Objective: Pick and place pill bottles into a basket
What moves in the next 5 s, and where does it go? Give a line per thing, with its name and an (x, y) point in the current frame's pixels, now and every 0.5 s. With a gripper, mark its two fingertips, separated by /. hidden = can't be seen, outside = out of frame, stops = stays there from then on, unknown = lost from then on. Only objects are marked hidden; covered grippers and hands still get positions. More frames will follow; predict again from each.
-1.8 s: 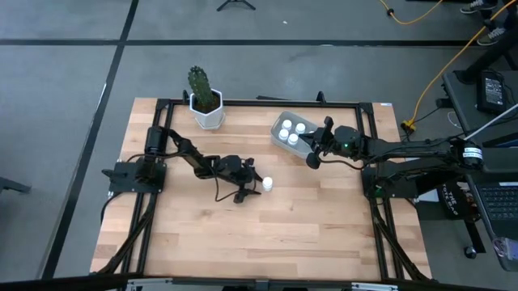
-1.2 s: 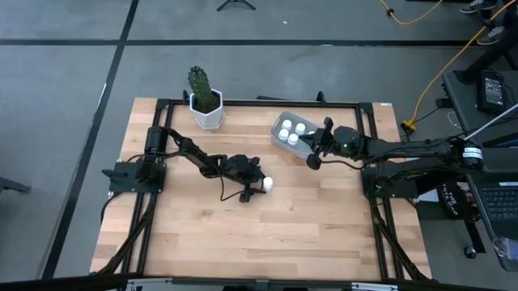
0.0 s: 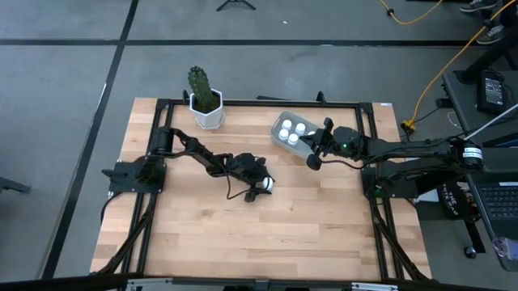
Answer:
white pill bottle: (267, 184) (267, 184) (267, 184) (267, 184) (266, 183) (259, 178) (256, 171) (255, 167) (256, 165) (257, 163) (258, 162)
robot's left gripper: (272, 183)/(269, 194) (271, 184)/(268, 195) (271, 184)/(268, 194) (270, 184)/(267, 194) (270, 186)/(267, 193) (263, 181)/(261, 189) (259, 172)/(257, 181) (261, 165)/(259, 174) (263, 162)/(261, 171) stops
robot's right gripper: (300, 139)/(300, 138) (300, 140)/(301, 139) (301, 141)/(301, 140) (301, 141)/(301, 140) (301, 140)/(301, 140) (301, 140)/(301, 140) (301, 141)/(301, 140) (297, 142)/(298, 141) (293, 144)/(293, 144) (286, 156)/(286, 146) (282, 163)/(282, 147)

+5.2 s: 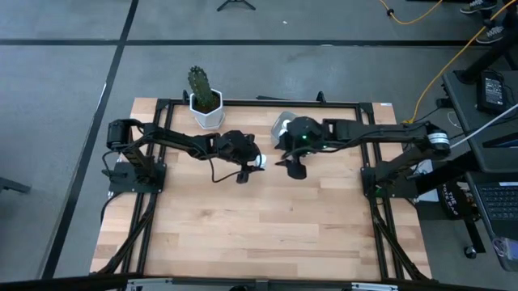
white pill bottle: (259, 161) (260, 161) (260, 161) (260, 161) (261, 160) (264, 158) (266, 156) (275, 147) (289, 140) (304, 136) (306, 138)
robot's left gripper: (265, 161)/(264, 169) (266, 159)/(265, 168) (267, 159)/(266, 168) (267, 158)/(266, 167) (267, 158)/(266, 167) (267, 158)/(266, 169) (263, 153)/(261, 165) (248, 148)/(248, 152) (244, 153)/(244, 153) (242, 157)/(242, 157) (242, 156)/(242, 157)
robot's right gripper: (277, 165)/(276, 150) (268, 167)/(268, 152) (262, 169)/(261, 154) (261, 167)/(260, 152) (261, 164)/(261, 155) (263, 164)/(262, 156) (264, 162)/(264, 154) (272, 150)/(273, 141) (285, 149)/(286, 141) (300, 140)/(303, 133) (302, 139)/(306, 132)

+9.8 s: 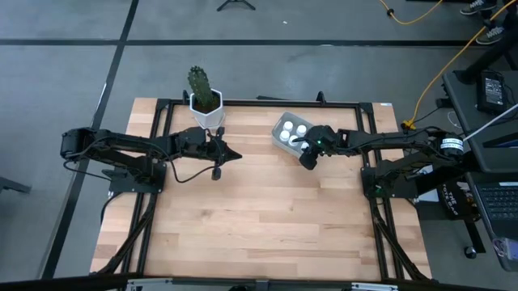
robot's left gripper: (242, 156)/(242, 157) (242, 156)/(242, 157) (242, 157)/(242, 157) (241, 155)/(241, 155) (223, 149)/(223, 149) (210, 149)/(210, 149) stops
robot's right gripper: (302, 150)/(307, 144) (302, 150)/(307, 144) (301, 151)/(308, 142) (298, 139)/(302, 130) (314, 131)/(314, 130) (318, 144)/(318, 144) (331, 147)/(331, 147) (328, 154)/(328, 154) (326, 163)/(326, 162) stops

